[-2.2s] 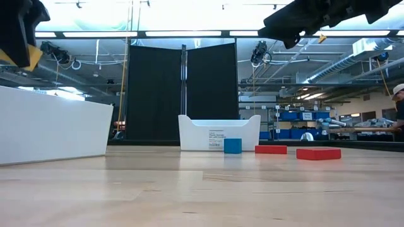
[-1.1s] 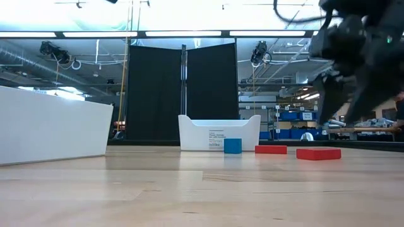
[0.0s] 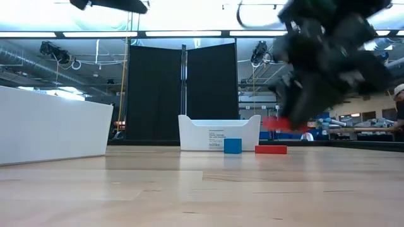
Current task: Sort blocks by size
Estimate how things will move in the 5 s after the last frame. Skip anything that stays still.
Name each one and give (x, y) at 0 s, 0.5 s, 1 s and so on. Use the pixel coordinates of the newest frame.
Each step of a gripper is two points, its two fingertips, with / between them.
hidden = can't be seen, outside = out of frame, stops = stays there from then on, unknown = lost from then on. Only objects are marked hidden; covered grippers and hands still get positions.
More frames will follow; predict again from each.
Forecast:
flat red block: (284, 124) (220, 70) hidden hidden hidden hidden hidden hidden hidden hidden hidden
robot's left gripper: (146, 10)/outside (174, 52)/(197, 42) (193, 90)/(219, 81) (211, 107)/(238, 100) (239, 111)/(266, 97) (222, 123)/(248, 117) (219, 129)/(244, 123) (224, 148)/(251, 146) (224, 151)/(251, 149) (224, 152)/(250, 150) (226, 152)/(238, 152)
robot's right gripper: (292, 131)/(281, 131) (220, 71)/(218, 70) (229, 97)/(229, 97) (229, 63)/(228, 67) (261, 11)/(256, 19) (267, 4)/(261, 12) outside/(260, 7) outside/(259, 4) outside/(258, 1) stops

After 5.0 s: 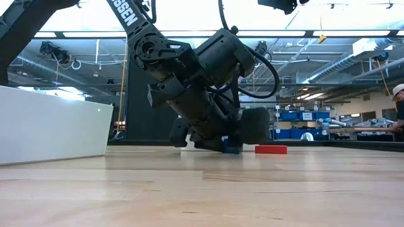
flat red block: (271, 149) (271, 149) (271, 149) (271, 149) (271, 149) (271, 149) (271, 149) (271, 148) (254, 121) (227, 82) hidden
small blue cube: (232, 146) (232, 135) hidden hidden hidden hidden hidden hidden hidden hidden hidden
robot's left gripper: (226, 152)/(238, 152) (231, 150)/(243, 149) (219, 72)/(229, 70) (77, 65)/(79, 67) (43, 93)/(44, 101) (61, 85)/(63, 92) (93, 48)/(100, 44) (98, 42)/(107, 38) (101, 39)/(111, 33) (112, 33)/(127, 22) (122, 34)/(138, 17)
robot's right gripper: outside/(258, 2) outside/(258, 1) outside/(260, 5) (264, 22)/(252, 33) (277, 60)/(268, 67) (283, 113)/(280, 114) (282, 145)/(282, 143) (278, 159)/(279, 157) (260, 112)/(259, 114) (224, 92)/(229, 93) (233, 65)/(241, 70)

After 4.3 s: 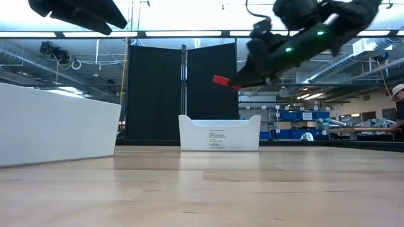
large blue block: hidden hidden hidden hidden hidden hidden hidden (360, 127) (246, 93) (217, 116) hidden
robot's left gripper: (110, 33)/(124, 26) (112, 36)/(128, 21) (169, 38)/(187, 23) (226, 30)/(245, 15) (233, 20)/(254, 4) (234, 19)/(255, 2) (232, 23)/(250, 8) (216, 20)/(230, 12) outside outside outside
robot's right gripper: (230, 85)/(234, 87) (222, 90)/(230, 93) (273, 60)/(274, 67) (393, 75)/(360, 79) outside/(402, 119) outside outside (402, 143)/(376, 139) (220, 79)/(216, 78) (210, 82)/(212, 84) (222, 59)/(222, 65)

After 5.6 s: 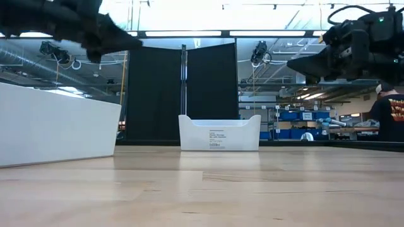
robot's left gripper: (144, 44)/(144, 43) (124, 64)/(124, 64) (120, 62)/(120, 62) (107, 57)/(107, 57) (94, 48)/(94, 48) (93, 47)/(92, 46) stops
robot's right gripper: (286, 64)/(286, 64) (294, 71)/(294, 71) (305, 76)/(305, 76) (310, 67)/(310, 67) (308, 77)/(308, 77) stops

